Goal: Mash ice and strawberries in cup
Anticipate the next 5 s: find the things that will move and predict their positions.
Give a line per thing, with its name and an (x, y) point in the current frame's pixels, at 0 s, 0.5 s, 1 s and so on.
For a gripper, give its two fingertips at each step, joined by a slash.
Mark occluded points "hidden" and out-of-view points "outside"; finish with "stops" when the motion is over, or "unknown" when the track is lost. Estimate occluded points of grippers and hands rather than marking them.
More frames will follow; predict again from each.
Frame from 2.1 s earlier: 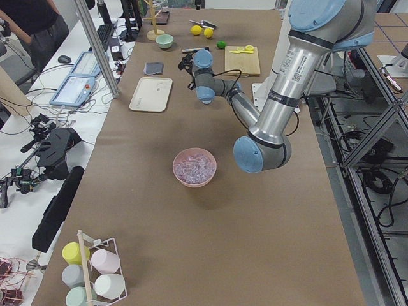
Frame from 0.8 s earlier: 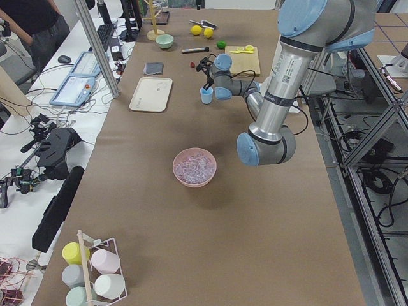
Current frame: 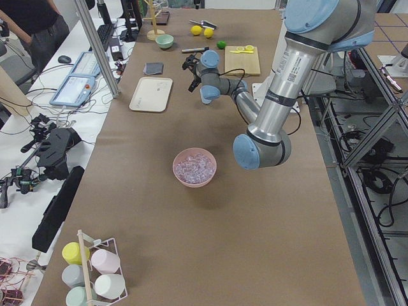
robot's left gripper: (191, 90)/(200, 79) (173, 99)/(183, 87) (155, 114)/(167, 101) (144, 122)/(157, 108) (142, 129)/(155, 115) (141, 130)/(155, 115) stops
robot's right gripper: (196, 10)/(194, 5) (189, 12)/(186, 8) (185, 27)/(182, 22) (190, 42)/(186, 36) (194, 53)/(190, 47) (195, 60)/(191, 53) (193, 66)/(189, 58) (192, 68)/(188, 61) (193, 68)/(189, 63) stops

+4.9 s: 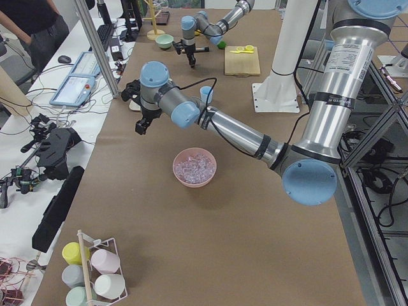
small red strawberry: (193, 65) (189, 59) (185, 53) (188, 55) (192, 61) (198, 68) (202, 75) (204, 78) hidden hidden hidden
robot's left gripper: (143, 133)/(156, 118) (143, 133)/(157, 118) (144, 136)/(157, 120) (144, 137)/(157, 122) (144, 138)/(156, 122) (144, 138)/(156, 123) (146, 142)/(158, 126) stops
robot's right gripper: (192, 68)/(191, 65) (188, 61)/(186, 58) (185, 55)/(183, 52) (186, 57)/(184, 55) (192, 64)/(189, 62) (198, 70)/(194, 69) (203, 78)/(200, 76) (205, 83)/(201, 82) (205, 87)/(201, 86) stops

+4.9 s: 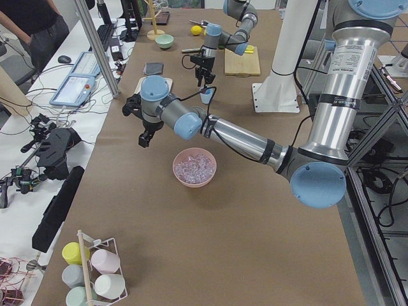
robot's left gripper: (146, 145)/(158, 129) (146, 144)/(158, 128) (146, 142)/(158, 126) (146, 141)/(158, 125) (145, 140)/(158, 124) (143, 138)/(156, 123) (143, 135)/(157, 121) (141, 134)/(155, 120) (137, 133)/(151, 120) (135, 132)/(149, 119) (133, 131)/(148, 119)
robot's right gripper: (204, 90)/(199, 87) (205, 88)/(197, 83) (198, 77)/(189, 72) (185, 61)/(178, 56) (179, 49)/(175, 43) (179, 46)/(178, 40) (182, 44)/(181, 37) (184, 46)/(183, 39) (185, 51)/(184, 44) (186, 54)/(185, 48) (187, 54)/(186, 50)

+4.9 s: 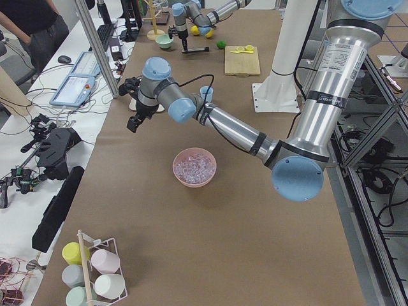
steel muddler with black tip: (195, 50) (194, 49) (189, 44) (184, 38) (178, 35) (173, 35) (171, 36) (176, 41) (183, 50) (190, 57) (196, 62)
robot's left gripper: (133, 131)/(148, 119) (133, 131)/(147, 119) (133, 130)/(148, 118) (135, 131)/(149, 119) (140, 136)/(153, 123) (140, 141)/(153, 128) (140, 146)/(153, 132) (142, 153)/(153, 139) (145, 159)/(156, 144) (149, 161)/(160, 145) (152, 164)/(163, 148)
robot's right gripper: (187, 54)/(186, 50) (186, 53)/(185, 51) (180, 48)/(180, 46) (174, 40)/(173, 38) (166, 33)/(165, 32) (160, 29)/(160, 28) (161, 29)/(160, 28) (167, 33)/(166, 32) (175, 40)/(173, 39) (185, 49)/(184, 47) (192, 53)/(190, 52)

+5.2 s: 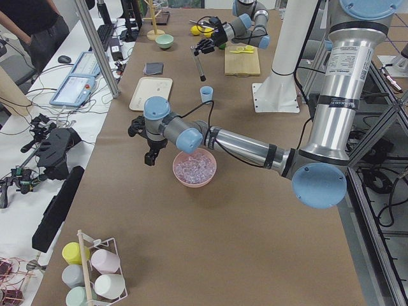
steel muddler with black tip: (198, 64) (200, 68) (201, 72) (202, 76) (203, 75) (203, 75) (203, 74) (199, 70) (200, 73) (200, 77) (201, 81)
robot's right gripper: (193, 55)/(191, 53) (195, 59)/(194, 57) (196, 64)/(194, 62) (197, 68)/(195, 66) (198, 71)/(196, 69) (198, 72)/(196, 69) (198, 66)/(196, 64) (194, 61)/(192, 59) (193, 66)/(191, 63) (193, 68)/(191, 66) (196, 73)/(194, 71)

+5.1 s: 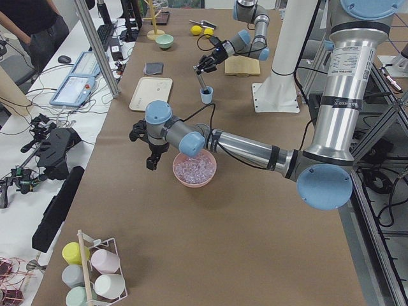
steel muddler with black tip: (201, 82) (200, 76) (197, 70) (184, 60) (182, 54) (182, 47) (183, 42) (186, 43) (188, 44) stops
robot's left gripper: (154, 168)/(164, 152) (154, 167)/(164, 151) (153, 165)/(163, 149) (151, 161)/(162, 146) (146, 155)/(158, 139) (145, 151)/(157, 136) (145, 150)/(157, 134) (145, 148)/(158, 133) stops
robot's right gripper: (196, 74)/(194, 71) (196, 71)/(193, 69) (190, 62)/(188, 61) (176, 54)/(174, 53) (168, 46)/(167, 46) (167, 42)/(167, 42) (173, 41)/(172, 40) (176, 44)/(176, 43) (179, 47)/(179, 46) stops

